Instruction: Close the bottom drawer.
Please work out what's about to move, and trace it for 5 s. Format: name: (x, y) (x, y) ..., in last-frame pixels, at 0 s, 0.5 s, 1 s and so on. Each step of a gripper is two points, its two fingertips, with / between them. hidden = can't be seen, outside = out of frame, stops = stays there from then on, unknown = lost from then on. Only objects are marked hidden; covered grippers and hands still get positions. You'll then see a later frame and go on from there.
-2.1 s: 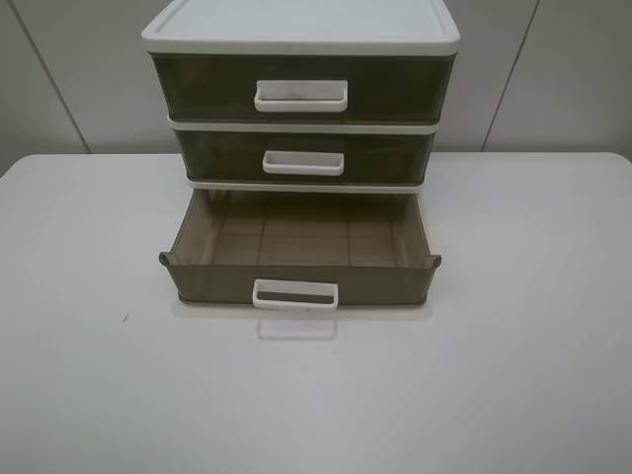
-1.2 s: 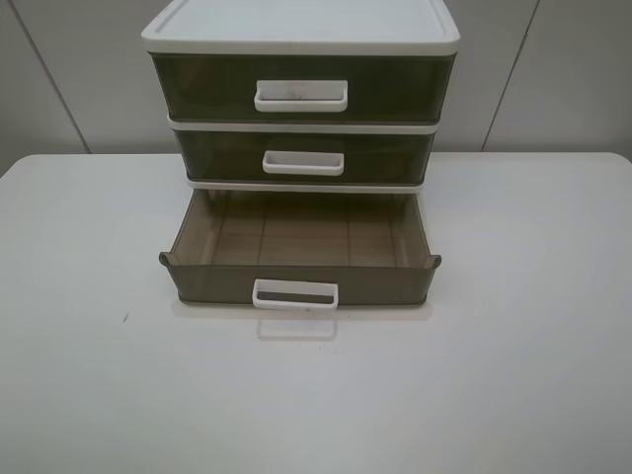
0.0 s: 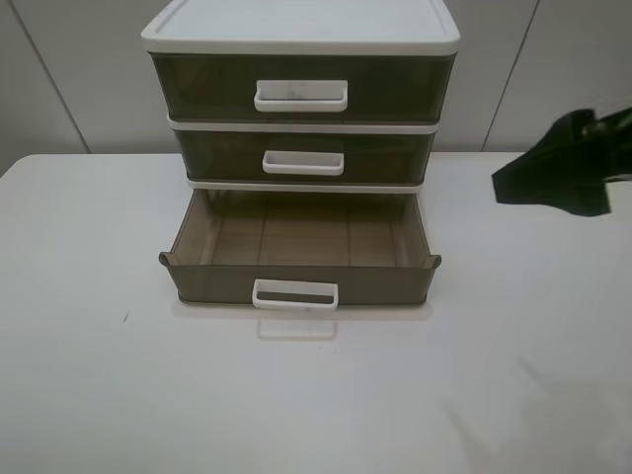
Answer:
translucent olive drawer with white handle: (301, 244) (301, 244) (301, 244) (301, 244) (301, 243) (302, 242) (302, 242) (302, 242) (302, 242) (303, 238) (304, 230)
black robot gripper: (496, 192)/(494, 179) (317, 272)/(315, 262) (265, 299)/(265, 291) (264, 290)/(266, 283) (261, 291)/(265, 284) (261, 293)/(265, 286) (266, 290)/(270, 284) (271, 286)/(276, 281) (276, 281)/(282, 278) (279, 280)/(285, 277) (284, 271)/(290, 268)

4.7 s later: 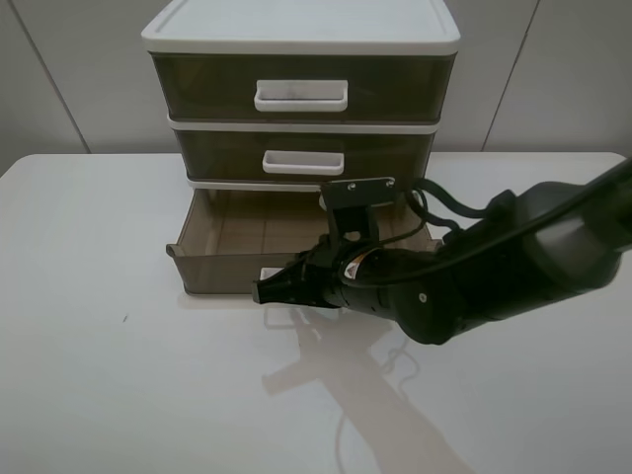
translucent olive drawer with white handle: (303, 235) (305, 227) (306, 215) (306, 203) (306, 193) stops
black robot gripper: (280, 277)/(286, 275) (286, 265)/(292, 263) (288, 250)/(294, 248) (289, 235)/(295, 233) (286, 224)/(291, 222) (281, 224)/(287, 222) outside outside outside outside outside

